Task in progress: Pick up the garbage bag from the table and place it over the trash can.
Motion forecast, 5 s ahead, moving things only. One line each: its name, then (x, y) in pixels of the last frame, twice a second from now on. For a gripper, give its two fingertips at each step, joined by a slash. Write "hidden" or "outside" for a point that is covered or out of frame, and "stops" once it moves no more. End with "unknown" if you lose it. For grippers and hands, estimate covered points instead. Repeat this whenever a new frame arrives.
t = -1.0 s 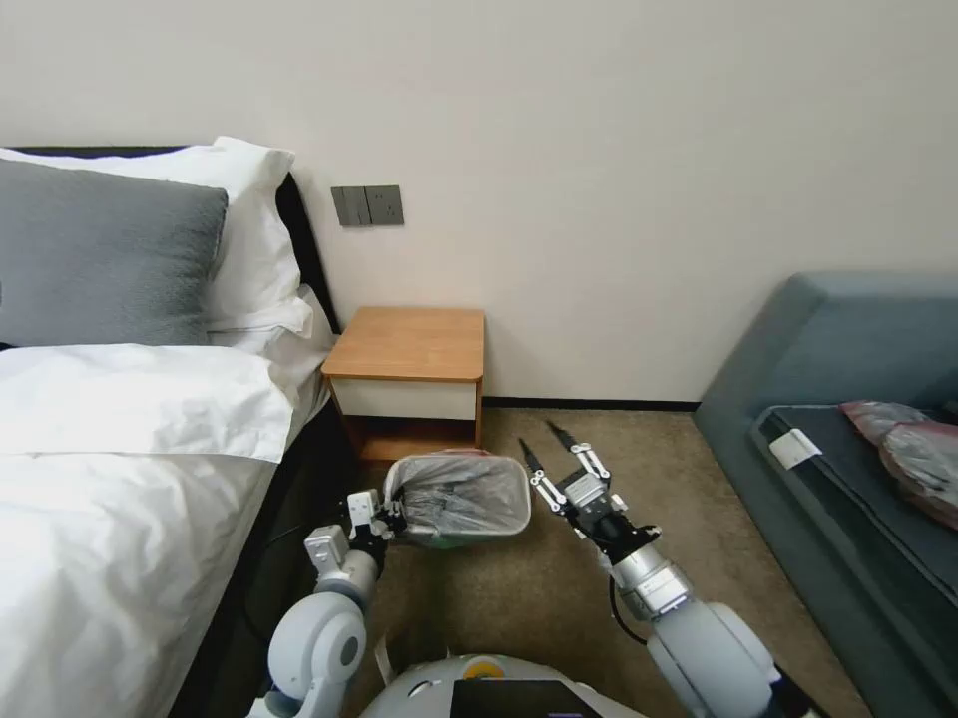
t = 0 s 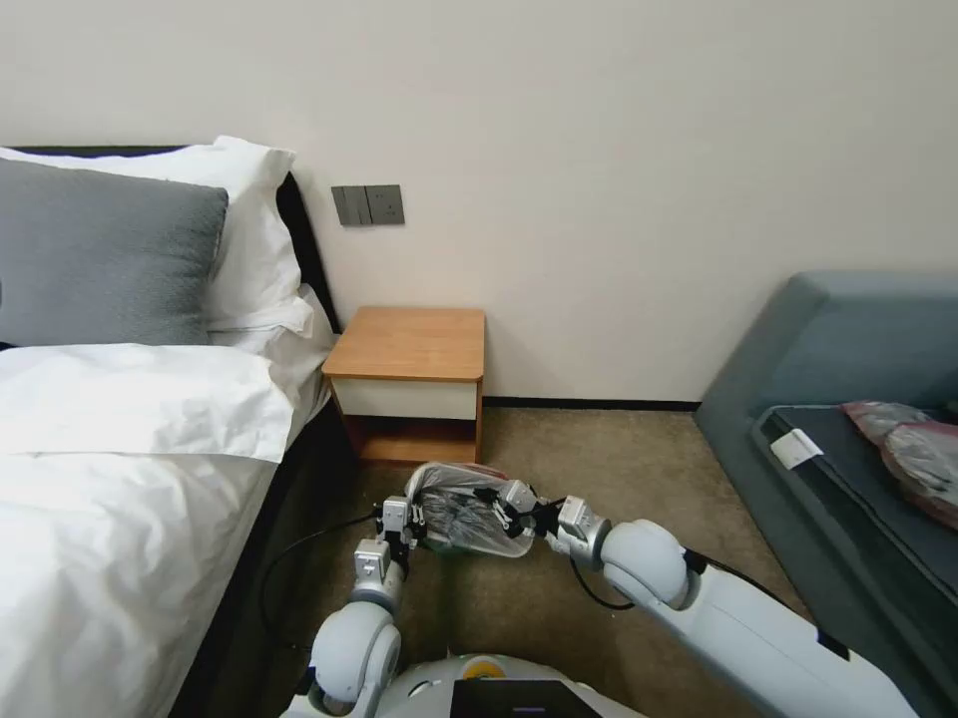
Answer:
small rectangular trash can: (470, 510) (476, 509) (485, 510) (490, 510) (481, 507) (471, 515) (469, 532) (472, 534) (472, 527) stops
translucent gray garbage bag: (470, 507) (476, 505) (485, 505) (490, 505) (481, 502) (472, 511) (470, 528) (474, 530) (473, 522) (470, 519) (467, 516)
robot's left gripper: (417, 486)/(419, 486) (422, 479)/(424, 479) (431, 482)/(432, 483) (437, 481)/(439, 482) (425, 477)/(426, 477) (418, 498)/(420, 498) (414, 517)/(416, 516) (422, 526)/(423, 525) (416, 515)/(426, 513) (403, 517)/(438, 512) (373, 482)/(418, 480)
robot's right gripper: (475, 493)/(475, 493) (473, 500)/(473, 500) (464, 499)/(463, 500) (465, 497)/(465, 497) (481, 495)/(481, 495) (493, 453)/(486, 459) (570, 427)/(536, 433) (586, 427)/(537, 433) (577, 430)/(530, 437) (570, 432)/(523, 439) (564, 446)/(516, 454)

